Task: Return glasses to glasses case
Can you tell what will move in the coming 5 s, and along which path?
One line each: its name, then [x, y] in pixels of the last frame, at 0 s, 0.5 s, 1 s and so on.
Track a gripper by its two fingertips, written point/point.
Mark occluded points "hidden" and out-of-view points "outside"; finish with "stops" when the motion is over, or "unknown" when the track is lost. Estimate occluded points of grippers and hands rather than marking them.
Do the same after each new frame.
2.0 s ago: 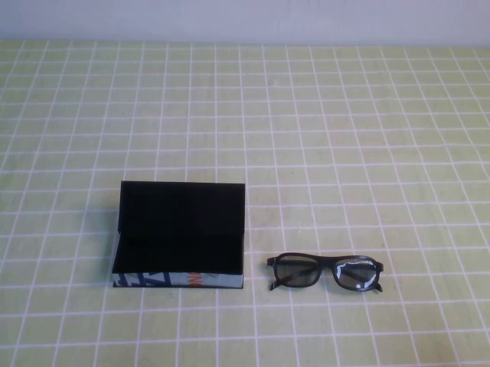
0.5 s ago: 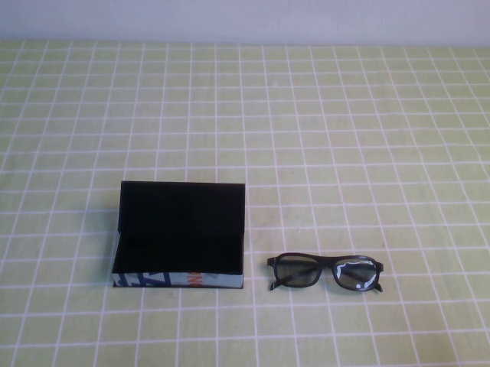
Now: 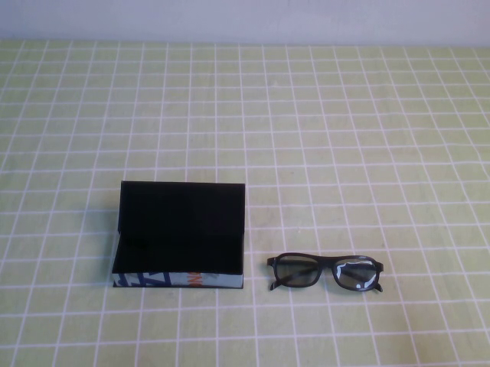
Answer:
black glasses: [325, 271] [325, 271] [325, 271] [325, 271] [325, 271] [325, 271] [325, 271] [325, 271] [304, 260] [268, 241] [209, 241]
robot's right gripper: outside outside outside [453, 316]/[453, 316] [349, 286]/[349, 286] [328, 278]/[324, 246] [328, 277]/[325, 248] [322, 279]/[320, 255] [328, 279]/[326, 268] [304, 252]/[304, 247] [192, 244]/[192, 238]

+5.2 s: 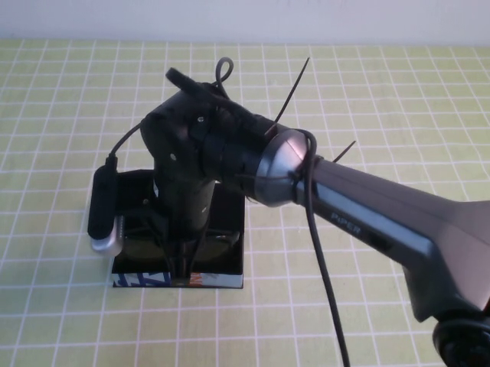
black glasses: [179, 245] [181, 252] [181, 254] [181, 257] stops
robot's left gripper: outside outside outside outside outside outside outside outside [53, 330]/[53, 330] [145, 301]/[145, 301] [162, 300]/[162, 300]
robot's right gripper: [177, 248]/[177, 242] [182, 255]/[182, 249] [179, 255]/[180, 250] [181, 259]/[181, 254] [182, 264]/[183, 244] [198, 183]/[202, 173] [253, 128]/[253, 128] [260, 117]/[260, 117] [264, 126]/[264, 126] [263, 133]/[263, 133] [268, 164]/[268, 164]

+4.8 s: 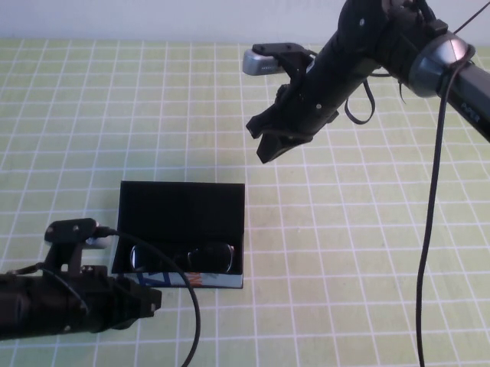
black glasses case: [180, 235] [180, 235] [180, 235] [180, 235] [179, 238] [177, 251] [177, 259] stops
robot's left gripper: [159, 299]/[159, 299] [162, 295]/[162, 295] [160, 295]/[160, 295] [160, 295]/[160, 295] [160, 294]/[160, 294] [159, 291]/[159, 291] [144, 270]/[144, 270] outside outside outside outside
robot's right gripper: [265, 155]/[265, 155] [259, 176]/[259, 176] [246, 189]/[246, 189] [238, 183]/[238, 183] [210, 189]/[210, 189] [206, 237]/[206, 237] [213, 266]/[213, 266] [234, 212]/[234, 212] [380, 186]/[380, 186] outside [472, 350]/[472, 350]

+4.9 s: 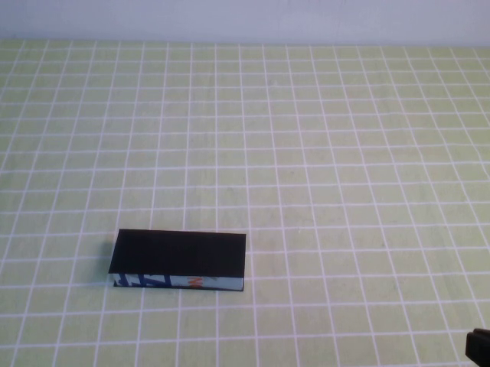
robot's right gripper: [475, 340]/[475, 340] [488, 311]/[488, 311] outside outside outside stops

